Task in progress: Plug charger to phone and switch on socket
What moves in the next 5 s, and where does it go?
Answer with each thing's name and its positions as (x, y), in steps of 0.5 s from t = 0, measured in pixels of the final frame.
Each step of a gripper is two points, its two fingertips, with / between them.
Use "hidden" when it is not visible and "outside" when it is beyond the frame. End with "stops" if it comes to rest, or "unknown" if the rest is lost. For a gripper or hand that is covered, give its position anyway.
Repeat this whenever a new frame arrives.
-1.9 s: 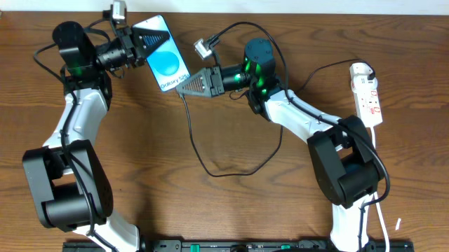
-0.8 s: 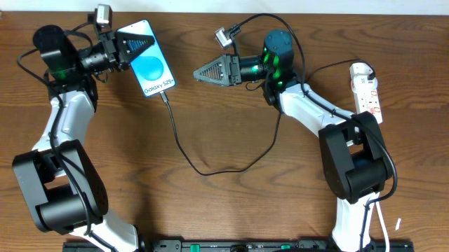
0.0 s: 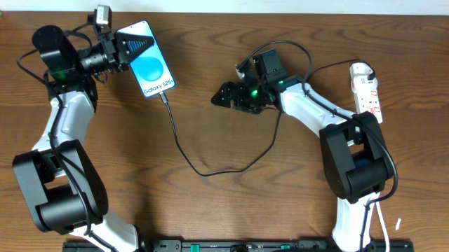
blue-screen Galaxy smartphone: (146, 59) (150, 70) (159, 92) (161, 115) (161, 130) (158, 134) (156, 138) stops
black charging cable: (265, 153) (267, 152) (274, 159) (282, 162) (286, 163) stops
robot's left gripper: (152, 41)/(152, 41) (156, 53)/(156, 52) (162, 77)/(162, 76) (162, 108)/(163, 107) (156, 121)/(157, 120) (154, 126)/(154, 125) (152, 128)/(155, 123) (150, 130)/(158, 117) (150, 130)/(158, 117) (148, 133)/(157, 112) (146, 133)/(158, 110)
robot's right gripper: (214, 100)/(234, 105) (241, 81)/(271, 83) (251, 79)/(283, 80) stops

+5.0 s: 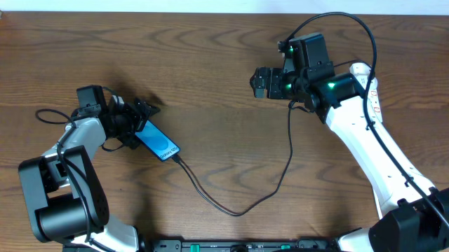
robot's left gripper: (146, 133)/(158, 110) (145, 137)/(157, 112) (144, 139)/(157, 114) (144, 141)/(156, 116) (140, 145)/(154, 120) (121, 127)/(140, 109) (109, 133)/(139, 123) (103, 135)/(139, 123) stops
robot's right gripper: (252, 81)/(284, 83) (252, 81)/(284, 83) (252, 81)/(284, 83) (252, 81)/(284, 83) (252, 82)/(285, 83) (252, 80)/(285, 82) (254, 80)/(287, 82) (256, 91)/(290, 93) (277, 91)/(310, 93) (349, 82)/(382, 91) (380, 95)/(412, 106)

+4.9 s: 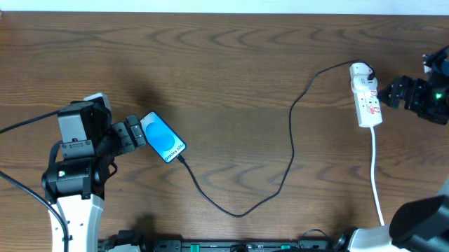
robot's right gripper: (380, 95)/(412, 106) (384, 81)/(413, 91) (381, 81)/(410, 86) (369, 72)/(398, 72) (358, 83)/(384, 86) (352, 89)/(376, 93) (351, 90)/(375, 94) (352, 88)/(376, 91) stops

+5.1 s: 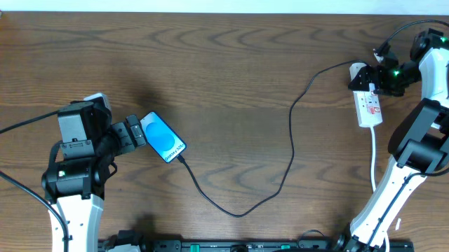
robot's right gripper: (350, 87)/(374, 91) (350, 86)/(373, 90) (350, 86)/(373, 91) (349, 87)/(372, 91) (349, 88)/(372, 92) (350, 91)/(373, 99) (370, 75)/(398, 84) (388, 56)/(422, 67) (400, 45)/(438, 56) stops

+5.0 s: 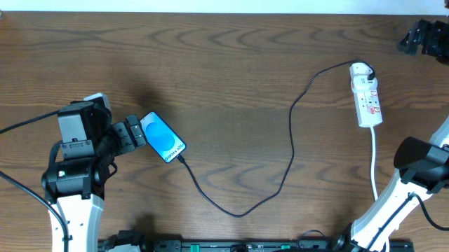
robot's left gripper: (103, 135)/(139, 123) (103, 137)/(139, 125) (112, 158)/(146, 148) (117, 133)/(152, 129) (117, 135)/(152, 133) (115, 138)/(151, 135) (118, 144)/(152, 141) (115, 145)/(150, 141) (116, 144)/(152, 142) stops

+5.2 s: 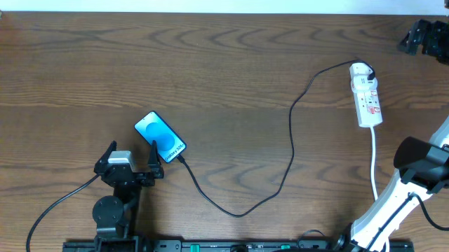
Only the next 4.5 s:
robot's right gripper: (400, 45)/(438, 56) (400, 45)/(438, 56) (400, 45)/(438, 56) (404, 40)/(442, 51) (412, 26)/outside (355, 57)/(389, 61) (322, 62)/(359, 56) (328, 80)/(370, 71) (325, 116)/(367, 107) (333, 132)/(374, 130)

